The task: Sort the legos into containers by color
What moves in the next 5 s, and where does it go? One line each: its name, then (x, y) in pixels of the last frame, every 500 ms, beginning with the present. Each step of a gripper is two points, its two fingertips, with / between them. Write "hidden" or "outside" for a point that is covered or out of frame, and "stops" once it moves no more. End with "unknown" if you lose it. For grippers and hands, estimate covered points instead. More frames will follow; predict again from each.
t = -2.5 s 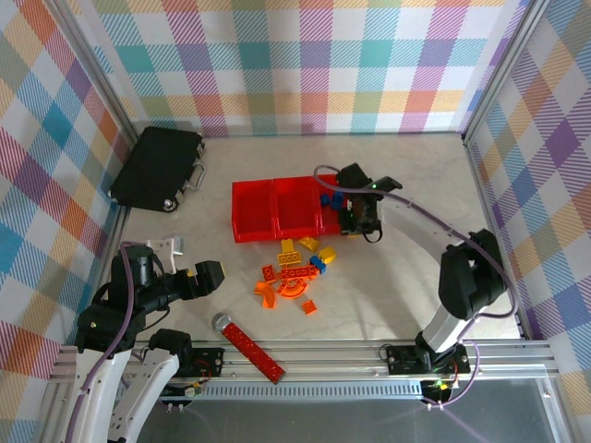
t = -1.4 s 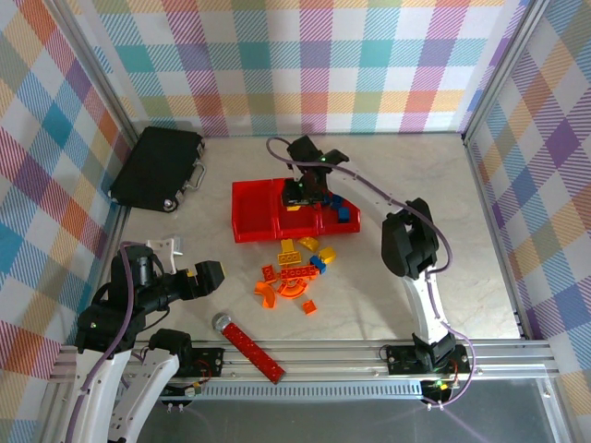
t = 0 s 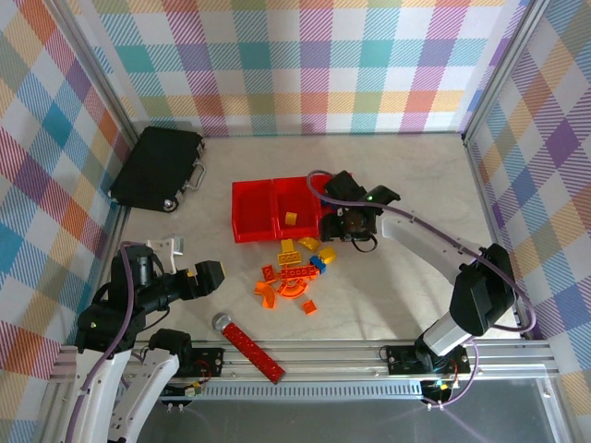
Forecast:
robot's right gripper: (327, 235)/(350, 234) (326, 250)/(348, 247) (322, 251)/(342, 247) (318, 251)/(338, 247) (316, 250)/(335, 247) (319, 249)/(334, 246) (320, 249)/(339, 245) (320, 249)/(339, 245) (320, 252)/(339, 248) stops

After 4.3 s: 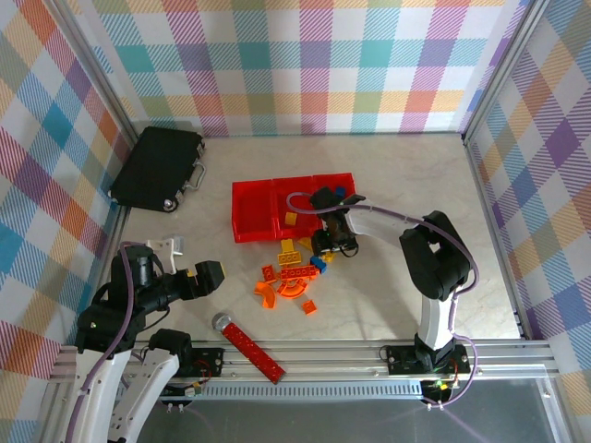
yellow cube brick: (327, 255) (329, 257) (331, 256) hidden hidden (324, 244) (327, 243) (330, 240) hidden hidden hidden
robot's right gripper: (320, 252)/(339, 248) (323, 255)/(338, 251) (325, 254)/(339, 251) (328, 243)/(340, 241) (321, 230)/(342, 228) (321, 242)/(340, 241) (321, 241)/(337, 240) (326, 237)/(335, 237) (303, 207)/(314, 206) (280, 199)/(289, 197) (286, 200)/(295, 198)

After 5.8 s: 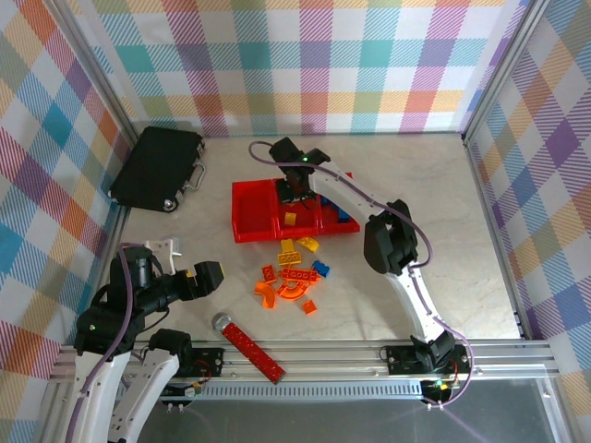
blue square brick: (320, 269) (320, 269) (320, 269) hidden hidden (322, 269) hidden hidden (331, 196) (332, 197) (332, 202)
robot's left gripper: (192, 273)/(221, 268) (192, 273)/(221, 268) (192, 273)/(221, 268) (192, 273)/(221, 267) (195, 273)/(223, 268) (200, 274)/(227, 269) stops
robot's right gripper: (285, 199)/(299, 195) (300, 212)/(318, 208) (323, 261)/(338, 253) (318, 267)/(330, 260) (316, 270)/(326, 263) (319, 267)/(325, 263) (323, 265)/(328, 261) (327, 220)/(334, 217) (330, 188)/(337, 186) (329, 192)/(336, 190) (327, 194)/(337, 191)

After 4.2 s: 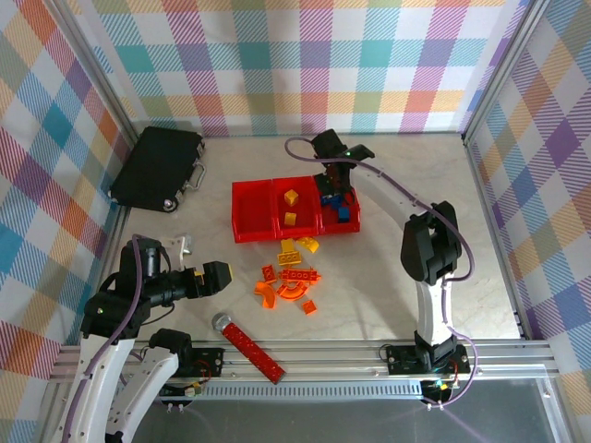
blue square brick: (331, 196) (332, 198) (332, 205) (332, 212) stops
robot's left gripper: (204, 276)/(231, 271) (200, 275)/(228, 270) (199, 275)/(227, 270) (199, 275)/(227, 270) (199, 275)/(227, 270) (198, 275)/(226, 270) (190, 276)/(220, 269) (204, 282)/(229, 271) (226, 272)/(258, 265) (255, 263)/(280, 260) (254, 268)/(276, 265)
robot's right gripper: (329, 190)/(335, 188) (329, 193)/(337, 191) (325, 195)/(336, 191) (330, 218)/(345, 216) (321, 279)/(341, 274) (310, 312)/(332, 303) (305, 303)/(330, 293) (346, 275)/(373, 273) (350, 287)/(375, 285) (353, 295)/(377, 294) (355, 298)/(380, 296)

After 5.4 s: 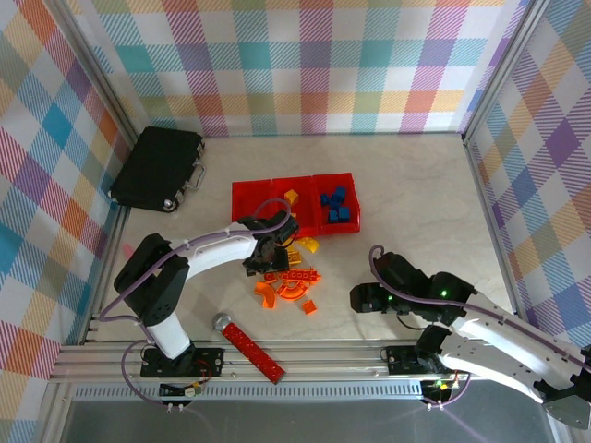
small orange brick: (270, 274) (270, 275) (267, 276) (265, 276) (264, 269) hidden (250, 211) (249, 212) stops
robot's left gripper: (259, 270)/(279, 267) (257, 273)/(275, 271) (256, 275)/(270, 273) (257, 273)/(269, 272) (259, 268)/(267, 267) (242, 221)/(252, 220) (244, 206)/(253, 205) (246, 209)/(258, 208) (247, 204)/(259, 203) (237, 231)/(256, 229) (240, 280)/(261, 274)

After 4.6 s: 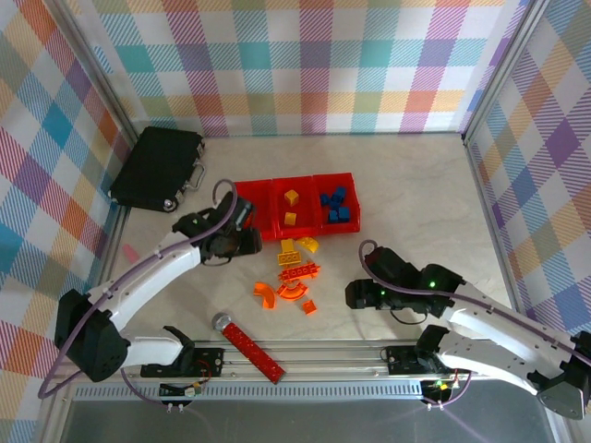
orange curved brick: (265, 294) (265, 294) (265, 294) (265, 295) (265, 295) (266, 297) (272, 294) (264, 276) (234, 232) (247, 204) (256, 205)
robot's left gripper: (235, 246)/(254, 243) (242, 283)/(262, 277) (255, 291)/(271, 279) (261, 297)/(274, 284) (257, 299)/(268, 287) (254, 302)/(265, 292) (268, 291)/(269, 290) (262, 282)/(263, 281) (227, 221)/(228, 221) (243, 197)/(244, 196) (252, 200)/(253, 199)
robot's right gripper: (351, 297)/(375, 296) (346, 297)/(370, 295) (347, 295)/(371, 294) (350, 295)/(374, 294) (354, 297)/(376, 295) (356, 298)/(378, 296) (357, 298)/(380, 297) (357, 298)/(380, 297) (356, 297)/(379, 296) (360, 295)/(383, 294) (367, 297)/(391, 296)

